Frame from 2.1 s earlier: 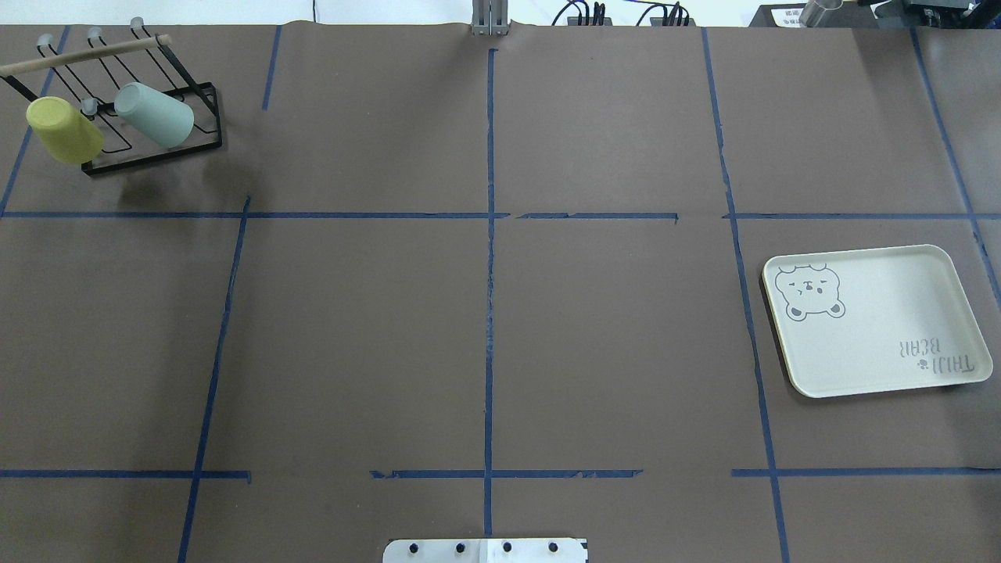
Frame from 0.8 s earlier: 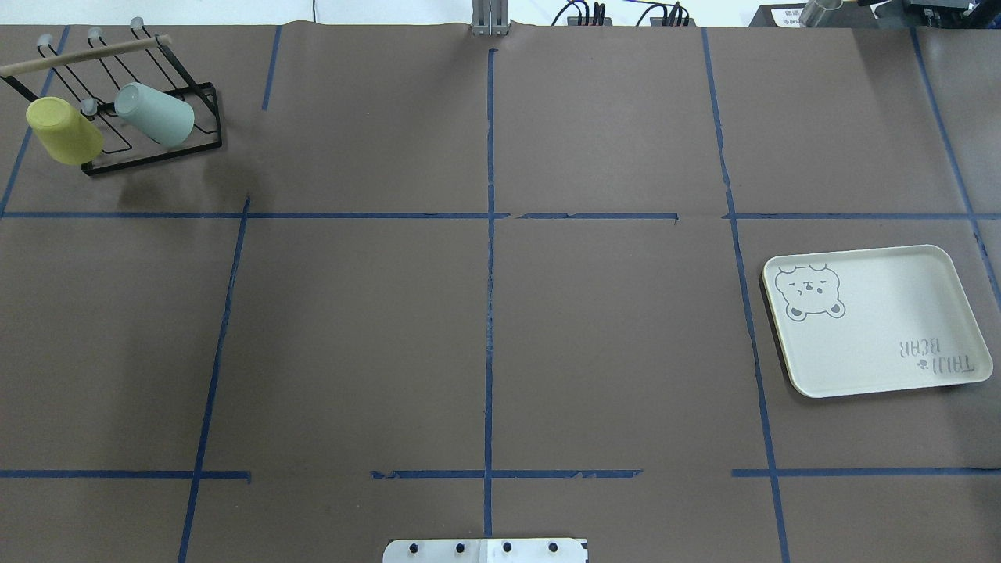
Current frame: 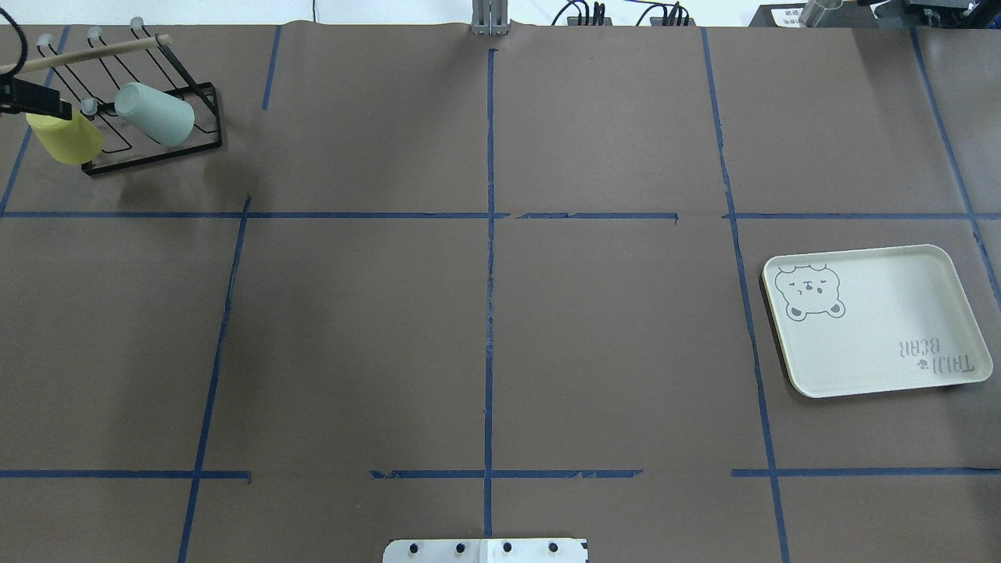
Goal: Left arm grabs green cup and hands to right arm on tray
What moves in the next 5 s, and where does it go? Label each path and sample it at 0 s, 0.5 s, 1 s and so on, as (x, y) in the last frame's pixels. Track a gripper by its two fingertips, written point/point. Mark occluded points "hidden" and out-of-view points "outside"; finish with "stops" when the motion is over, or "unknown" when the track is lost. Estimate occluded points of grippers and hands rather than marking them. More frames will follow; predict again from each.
robot's left gripper: (2, 109)/(68, 112) (68, 80)/(131, 79) (87, 75)/(146, 75) (103, 88)/(161, 89) (109, 97)/(166, 99) (113, 101)/(169, 103) (124, 110)/(180, 113) (123, 113)/(179, 116) (129, 108)/(185, 111) stops

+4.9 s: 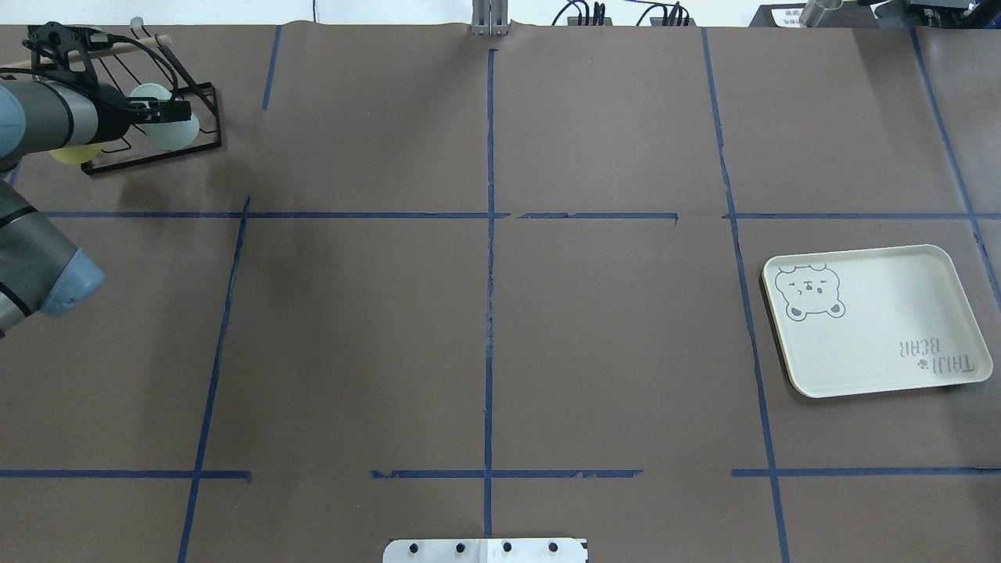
pale green cup: (163, 117) (163, 117) (163, 117) (153, 111) (129, 98) (105, 84) (107, 74) (192, 127) (288, 171) (372, 204) (425, 223)
robot's left gripper: (131, 106)/(187, 109) (130, 108)/(186, 111) (133, 105)/(187, 108) (138, 101)/(181, 103) (130, 93)/(171, 97) (76, 65)/(124, 69) (58, 41)/(110, 39) (158, 108)/(197, 90) (264, 164)/(296, 139) (348, 199)/(375, 169) (413, 222)/(432, 187)
robot's right gripper: outside outside outside outside outside outside outside outside outside (930, 179)/(962, 190) (819, 164)/(836, 189)

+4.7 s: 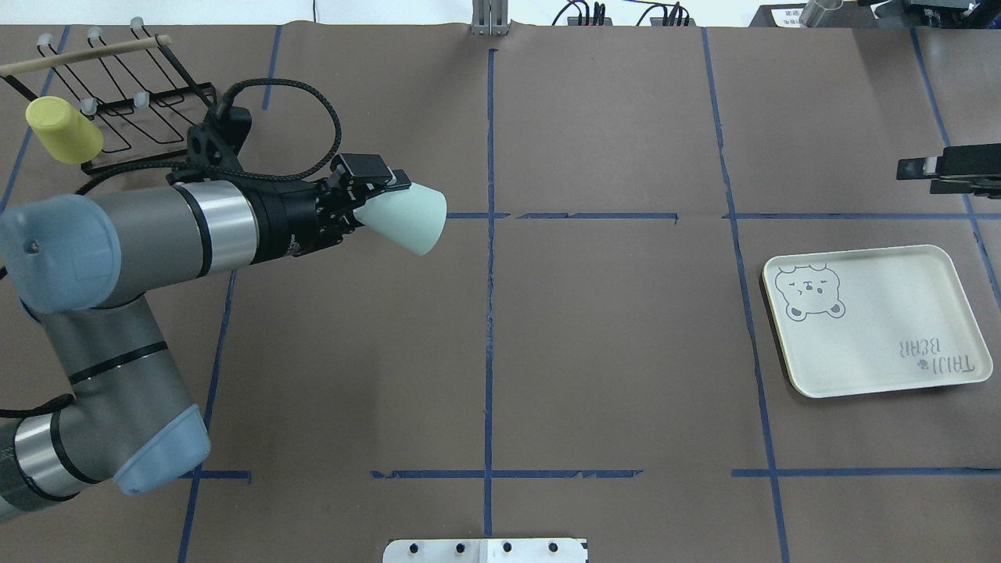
pale green cup: (402, 216) (437, 227) (457, 248) (478, 270) (498, 286) (516, 299) (534, 311) (538, 313) stops
robot's left gripper: (378, 210)/(404, 180) (421, 226)/(438, 190) (445, 247)/(455, 211) (465, 269)/(470, 236) (488, 291)/(494, 258) (509, 302)/(516, 269) (521, 308)/(528, 275) (526, 311)/(534, 278) stops
robot's right gripper: (894, 171)/(924, 185) (787, 169)/(797, 199) (668, 237)/(663, 265) (613, 271)/(605, 304) (593, 274)/(585, 308) (586, 281)/(579, 315) (583, 283)/(576, 316) (577, 280)/(570, 313) (576, 281)/(569, 313) (563, 287)/(560, 306) (557, 292)/(556, 303)

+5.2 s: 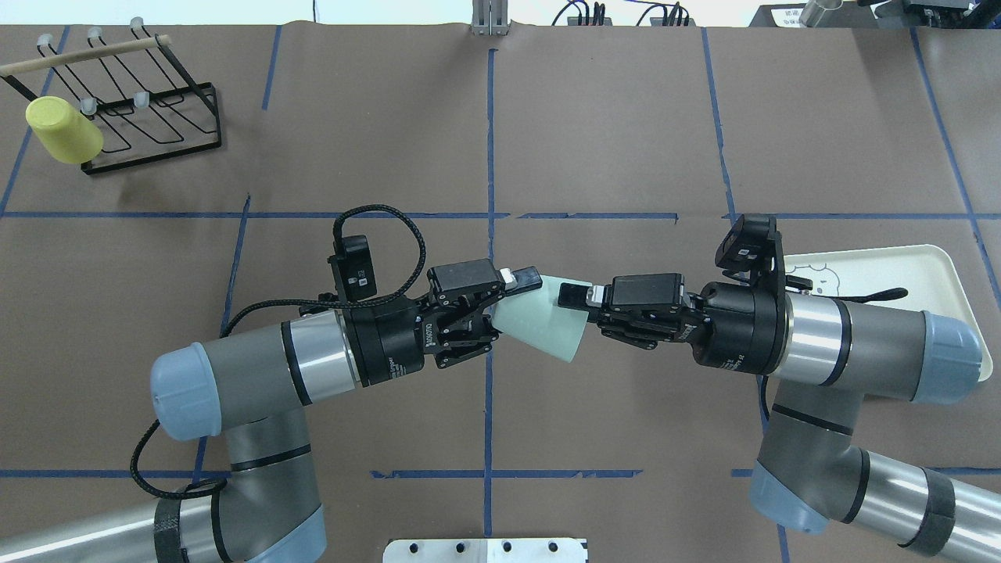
pale green cup: (543, 314) (543, 314) (544, 316) (546, 316) (545, 316) (555, 305) (578, 282) (623, 241) (704, 211) (832, 204) (948, 217)
robot's left gripper: (531, 311)/(539, 278) (531, 311)/(540, 277) (531, 311)/(540, 277) (528, 315)/(538, 275) (524, 316)/(535, 269) (513, 292)/(526, 245) (471, 234)/(492, 187) (394, 206)/(437, 173) (258, 185)/(320, 177) (63, 174)/(135, 197) outside
robot's right gripper: (557, 293)/(556, 303) (556, 295)/(555, 305) (554, 297)/(553, 307) (553, 302)/(553, 304) (553, 303)/(553, 304) (555, 303)/(555, 304) (563, 286)/(563, 288) (614, 223)/(615, 224) (673, 196)/(676, 197) (803, 194)/(805, 194) (933, 220)/(936, 219)

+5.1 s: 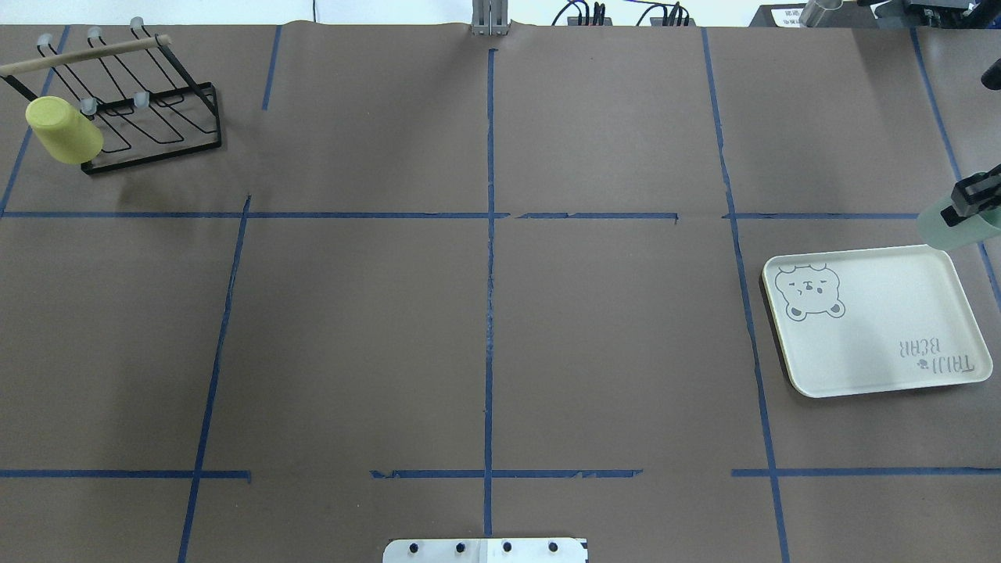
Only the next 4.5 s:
pale green cup: (963, 221) (980, 236) (952, 260) (910, 292) (888, 305) stops
robot's right gripper: (942, 223)/(945, 222) (962, 238)/(965, 238) (926, 263)/(928, 262) (881, 295)/(883, 295) (857, 307)/(878, 303) (880, 284)/(936, 272) outside outside stops

